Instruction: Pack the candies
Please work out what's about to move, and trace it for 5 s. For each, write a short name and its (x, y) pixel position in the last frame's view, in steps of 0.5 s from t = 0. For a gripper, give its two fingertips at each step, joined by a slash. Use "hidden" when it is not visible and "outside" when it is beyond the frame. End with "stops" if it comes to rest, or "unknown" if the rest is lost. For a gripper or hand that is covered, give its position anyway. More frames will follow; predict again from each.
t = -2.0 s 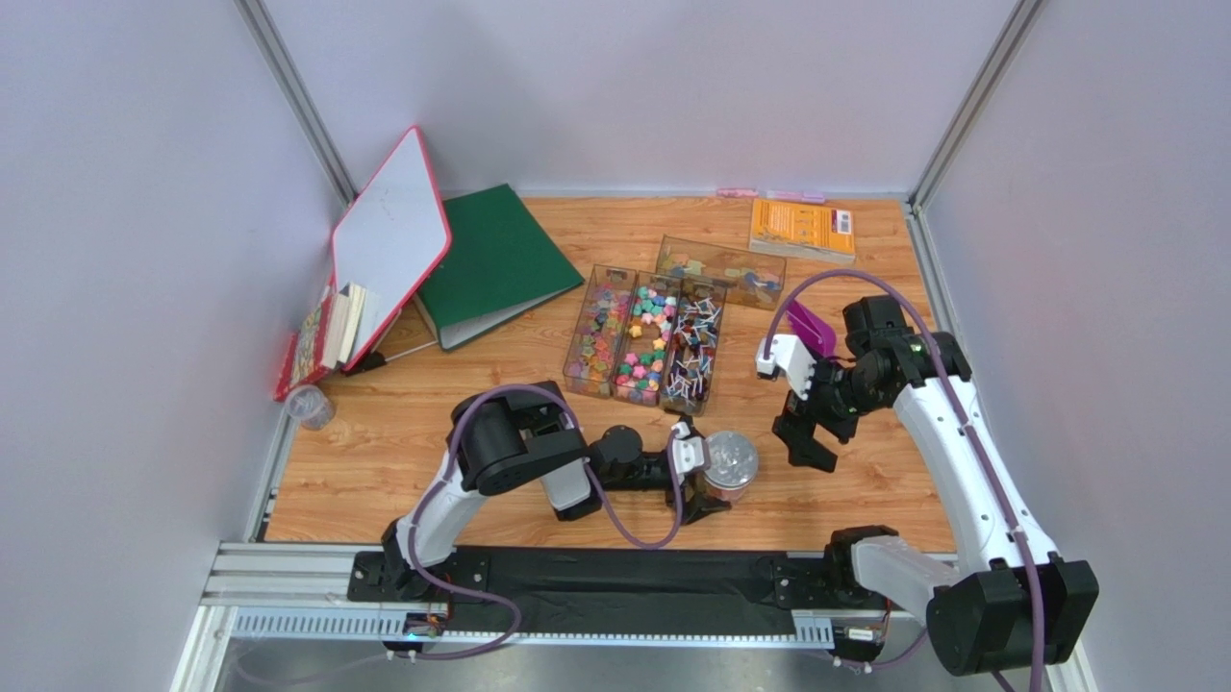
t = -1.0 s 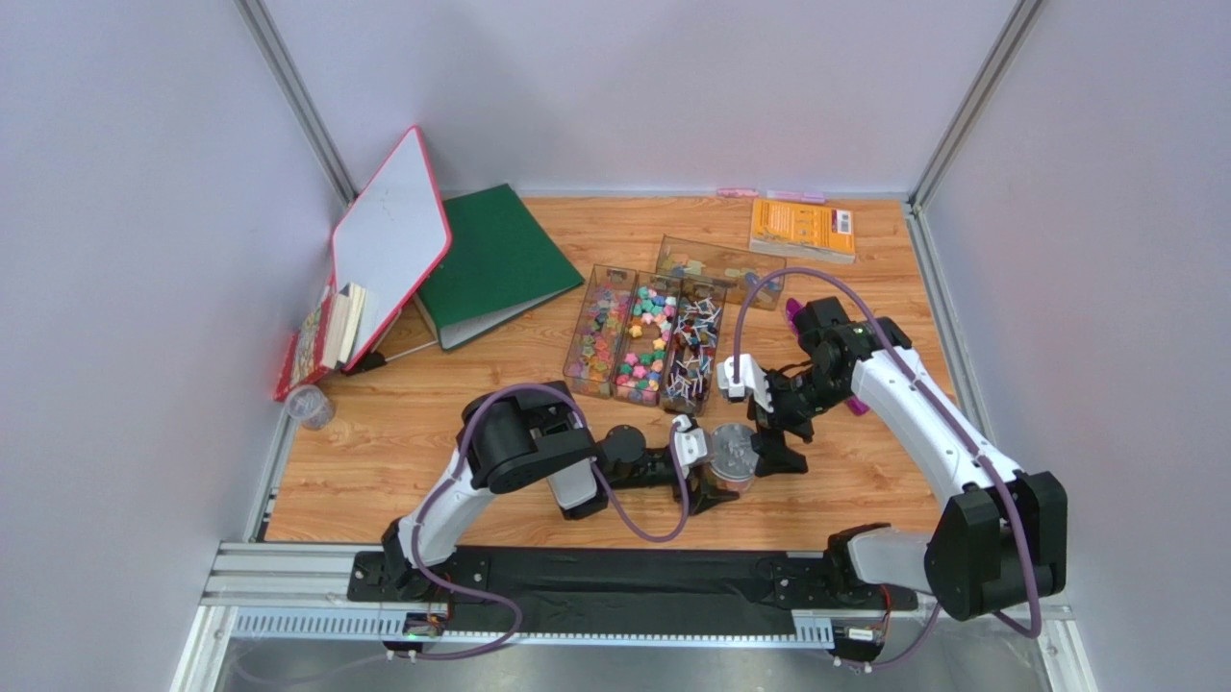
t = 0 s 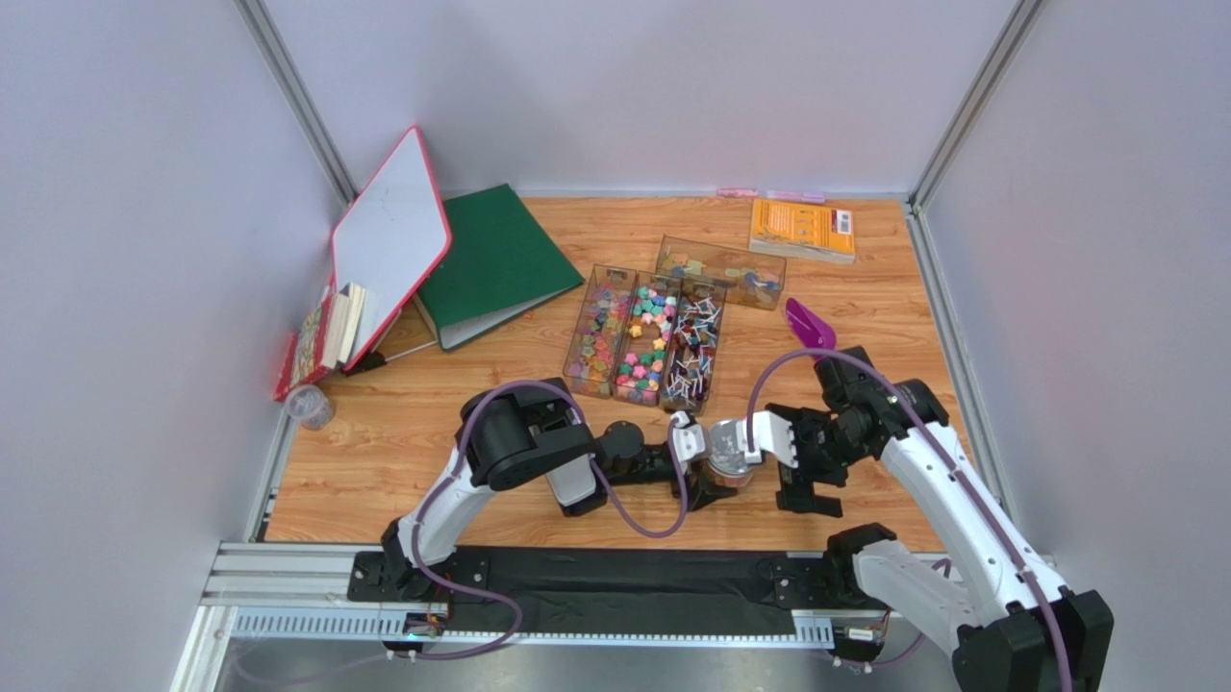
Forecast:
robot's right gripper: (796, 511)/(788, 451) (761, 458)/(754, 404) (750, 475)/(738, 421) (774, 504)/(763, 446) (776, 481)/(773, 420) (755, 449)/(733, 395) (753, 464)/(731, 411) (781, 500)/(765, 441) (773, 465)/(765, 405) (746, 443)/(731, 391) (751, 462)/(735, 410)

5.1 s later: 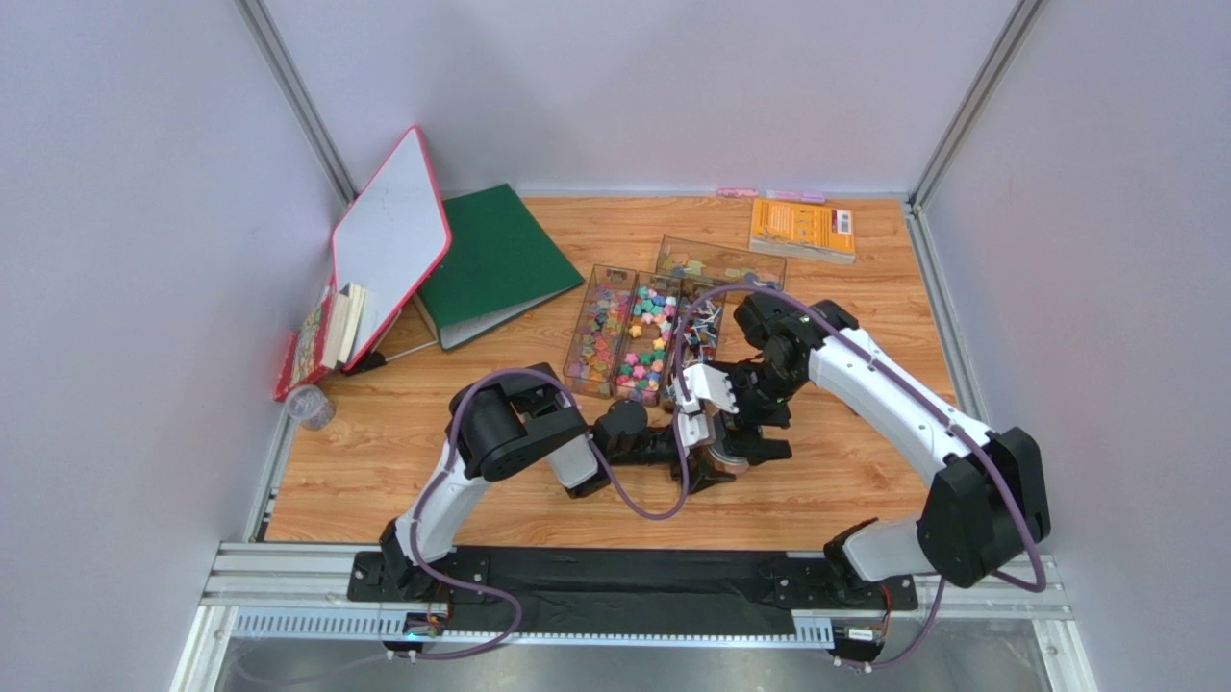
robot's left gripper: (726, 430)/(733, 474) (723, 428)/(731, 472) (724, 428)/(731, 472) (724, 428)/(730, 473) (723, 428)/(730, 473) (723, 428)/(731, 472) (723, 429)/(730, 473) (725, 436)/(731, 481) (724, 436)/(730, 481) (718, 439)/(722, 490) (697, 444)/(702, 496)
robot's right gripper: (753, 465)/(738, 411) (774, 508)/(765, 452) (754, 454)/(745, 393) (746, 451)/(717, 396) (741, 464)/(711, 412) (740, 461)/(713, 410) (732, 458)/(719, 412) (726, 465)/(725, 418) (724, 465)/(727, 418) (727, 482)/(732, 428) (754, 500)/(758, 445)

